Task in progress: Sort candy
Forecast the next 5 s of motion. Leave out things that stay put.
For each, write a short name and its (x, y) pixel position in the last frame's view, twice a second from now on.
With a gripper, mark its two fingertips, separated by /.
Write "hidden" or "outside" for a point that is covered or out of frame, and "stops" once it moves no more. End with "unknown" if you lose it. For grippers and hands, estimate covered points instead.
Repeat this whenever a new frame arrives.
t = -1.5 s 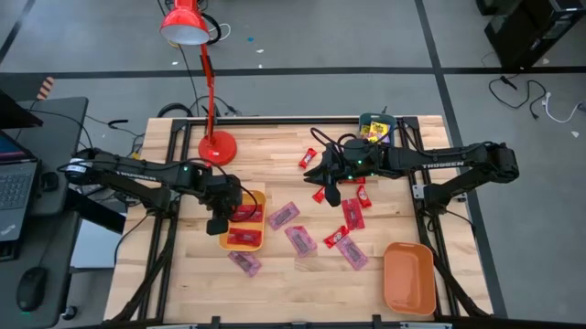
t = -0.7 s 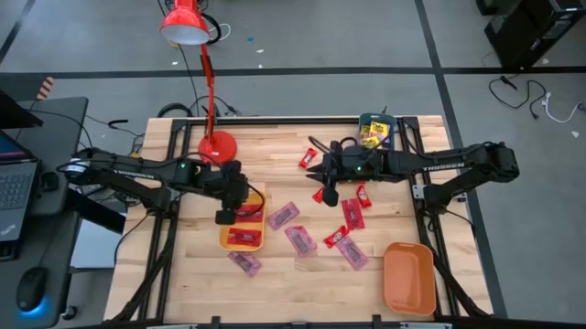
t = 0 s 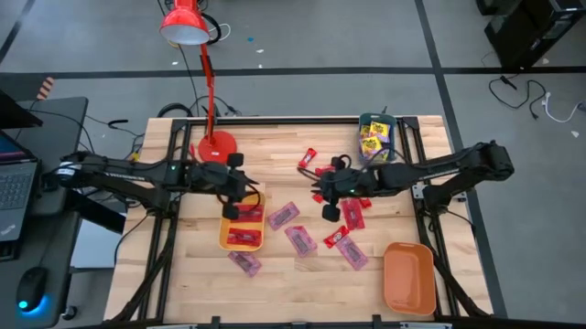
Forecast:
pink candy packet: (300, 240) (300, 240) (300, 240) (300, 240) (300, 240) (300, 240) (300, 240) (300, 239) (299, 237) (290, 239) (283, 241)
robot's left gripper: (259, 184)/(258, 192) (256, 184)/(255, 192) (256, 181)/(256, 189) (255, 184)/(255, 191) (255, 187)/(255, 195) (255, 187)/(255, 195) (255, 187)/(255, 195) (255, 188)/(255, 195) (255, 191)/(255, 198) (254, 206)/(251, 213) (254, 214)/(251, 221)
robot's right gripper: (312, 192)/(312, 188) (306, 210)/(307, 206) (301, 227)/(302, 220) (299, 234)/(300, 226) (299, 233)/(300, 225) (299, 233)/(300, 225) (299, 234)/(300, 227) (298, 234)/(299, 228) (297, 232)/(297, 232) (286, 229)/(286, 229) (274, 233)/(274, 233)

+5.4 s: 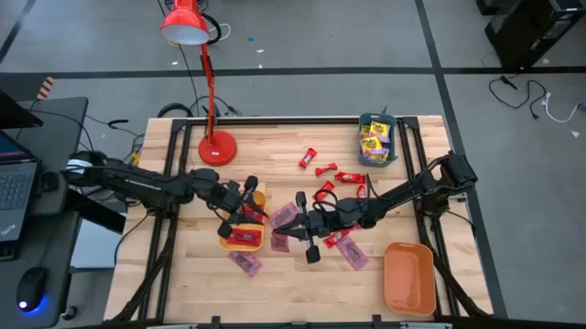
pink candy packet: (280, 241) (282, 243) (279, 240) (281, 242) (282, 242) (277, 239) (281, 237) (288, 236) (295, 235) stops
robot's left gripper: (268, 217)/(264, 224) (275, 220)/(270, 227) (282, 232)/(276, 238) (279, 235)/(273, 241) (281, 230)/(276, 237) (284, 228)/(279, 235) (276, 240)/(270, 247) (273, 243)/(266, 249) (273, 243)/(266, 248) (266, 243)/(260, 247) (272, 237)/(266, 242)
robot's right gripper: (274, 233)/(274, 233) (277, 235)/(277, 235) (274, 226)/(274, 226) (276, 230)/(276, 230) (277, 233)/(277, 233) (275, 226)/(275, 226) (274, 226)/(274, 226) (274, 231)/(274, 231) (273, 227)/(273, 227) (295, 246)/(295, 246) (306, 247)/(306, 239)

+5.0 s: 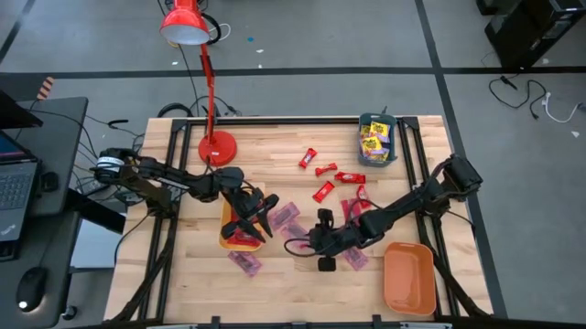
pink candy packet: (297, 236) (297, 236) (297, 237) (295, 245) (282, 248) (278, 241) (277, 239) (272, 244) (257, 250) (247, 244) (244, 232)
robot's left gripper: (272, 237)/(266, 242) (274, 235)/(269, 240) (275, 235)/(269, 240) (278, 235)/(273, 241) (274, 237)/(269, 243) (271, 237)/(267, 243) (273, 235)/(269, 240) (271, 239)/(271, 239) (256, 249)/(256, 249) (234, 246)/(234, 246) (232, 224)/(232, 224)
robot's right gripper: (306, 247)/(306, 239) (306, 252)/(306, 244) (305, 248)/(305, 248) (292, 251)/(292, 251) (284, 251)/(284, 251) (281, 242)/(281, 242) (278, 238)/(278, 238) (281, 240)/(281, 239) (302, 225)/(302, 225) stops

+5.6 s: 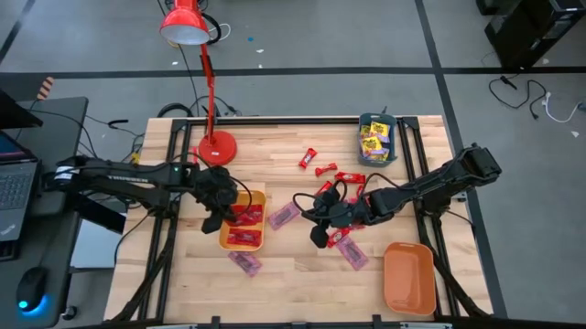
robot's left gripper: (236, 221)/(236, 221) (238, 222)/(238, 222) (238, 222)/(238, 222) (238, 224)/(238, 224) (239, 223)/(239, 224) (241, 222)/(240, 225) (240, 221)/(240, 226) (241, 218)/(240, 226) (242, 204)/(241, 213) (233, 188)/(232, 197) (229, 181)/(228, 190)
robot's right gripper: (302, 216)/(302, 216) (302, 215)/(302, 215) (302, 215)/(302, 215) (302, 215)/(302, 215) (302, 215)/(302, 215) (302, 215)/(302, 215) (295, 213)/(295, 213) (288, 214)/(288, 214) (273, 214)/(273, 214) (265, 209)/(265, 209) (265, 202)/(265, 202)

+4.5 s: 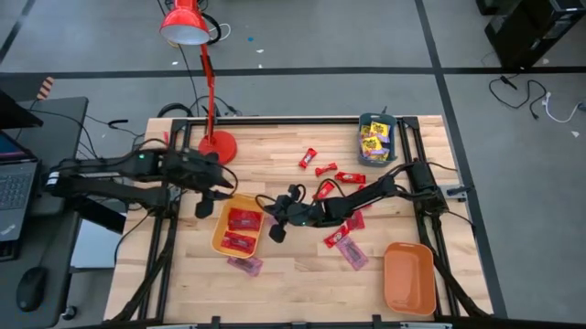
yellow tray: (239, 226) (248, 226) (251, 226) (251, 226) (250, 226) (249, 226) (249, 226) (248, 225) (244, 224) stops
red candy packet: (238, 242) (252, 243) (255, 243) (255, 243) (254, 243) (254, 243) (254, 243) (253, 243) (248, 241) (244, 240) (244, 239)
robot's left gripper: (233, 188)/(232, 197) (229, 181)/(228, 190) (230, 205)/(228, 213) (230, 211)/(227, 219) (230, 211)/(227, 220) (230, 213)/(226, 222) (234, 209)/(233, 216) (229, 208)/(229, 209) (227, 203)/(227, 204) (226, 199)/(226, 200) (229, 196)/(229, 197)
robot's right gripper: (265, 209)/(265, 209) (265, 202)/(265, 202) (267, 224)/(267, 224) (282, 254)/(282, 254) (278, 244)/(278, 244) (276, 245)/(276, 245) (287, 241)/(287, 241) (294, 235)/(294, 235) (294, 235)/(294, 235) (290, 236)/(290, 236) (281, 251)/(281, 251)

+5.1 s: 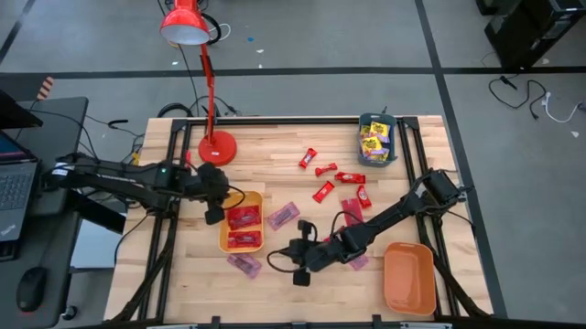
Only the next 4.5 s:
pink candy packet: (244, 264) (244, 264) (244, 264) (244, 264) (244, 264) (244, 264) (244, 264) (246, 264) (248, 263) (259, 265)
robot's left gripper: (229, 196)/(229, 197) (232, 205)/(232, 206) (223, 216)/(223, 218) stops
robot's right gripper: (280, 254)/(280, 254) (273, 266)/(273, 266) (259, 272)/(260, 270) (261, 271)/(264, 265) (258, 270)/(261, 264) (258, 272)/(261, 267) (264, 269)/(265, 266) (257, 274)/(257, 274) (261, 268)/(261, 268) (273, 270)/(273, 270)

